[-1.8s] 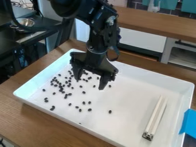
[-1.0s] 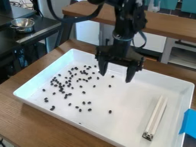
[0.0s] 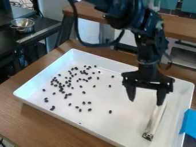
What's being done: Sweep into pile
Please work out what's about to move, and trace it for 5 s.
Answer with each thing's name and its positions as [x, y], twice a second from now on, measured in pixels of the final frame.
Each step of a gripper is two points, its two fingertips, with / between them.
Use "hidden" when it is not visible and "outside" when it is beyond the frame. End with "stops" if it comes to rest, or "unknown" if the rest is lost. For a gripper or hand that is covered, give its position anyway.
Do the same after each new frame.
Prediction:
silver aluminium bar: [156, 118] [156, 118] [156, 118] [156, 121] [139, 109] [120, 102] [97, 99] [71, 97] [51, 93] [48, 88] [88, 79]
black beans: [73, 85] [73, 85] [73, 85] [73, 85] [73, 85] [73, 85] [70, 85] [67, 84] [63, 83] [60, 82] [60, 82]
black robot gripper: [132, 101]/[159, 106] [141, 108]/[168, 112] [148, 115]/[174, 120] [151, 116]/[166, 119] [134, 105]/[146, 106] [116, 98]/[127, 99] [93, 95]/[103, 97] [67, 93]/[78, 95] [48, 88]/[57, 91] [46, 80]/[55, 83] [85, 73]/[95, 74]

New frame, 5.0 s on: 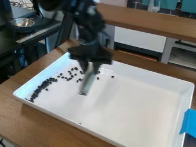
silver aluminium bar: [88, 79] [117, 85] [117, 86] [116, 86] [110, 85] [100, 81] [88, 75] [80, 75] [71, 75] [78, 74] [95, 74]
black beans: [60, 82] [60, 82] [60, 82] [60, 82] [60, 82] [60, 82] [59, 82] [57, 82] [56, 82] stops
black robot gripper: [85, 73]/[95, 74] [114, 81]/[124, 83] [113, 82]/[124, 84] [112, 84]/[122, 85] [106, 82]/[116, 84] [96, 78]/[106, 79] [85, 72]/[94, 74] [77, 72]/[86, 74] [68, 71]/[77, 73] [74, 70]/[84, 73] [91, 70]/[101, 71]

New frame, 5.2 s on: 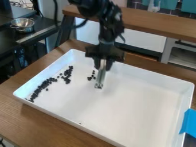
silver aluminium bar: [101, 73] [98, 77] [85, 76] [68, 72] [68, 65] [101, 82] [114, 105] [102, 111] [90, 108] [75, 101] [62, 95]
black robot gripper: [97, 69]/[107, 71] [94, 75]/[104, 76] [82, 73]/[91, 74] [65, 68]/[74, 70] [64, 61]/[74, 63] [97, 78]/[107, 78] [110, 99]/[121, 100] [98, 105]/[109, 108] [86, 102]/[96, 105] [72, 95]/[82, 98] [60, 88]/[70, 91]

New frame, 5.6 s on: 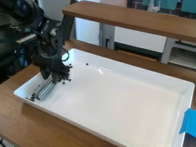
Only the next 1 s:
silver aluminium bar: [47, 87] [67, 76] [88, 69]
black robot gripper: [45, 79]/[55, 83] [64, 71]/[74, 73] [83, 68]/[93, 67]

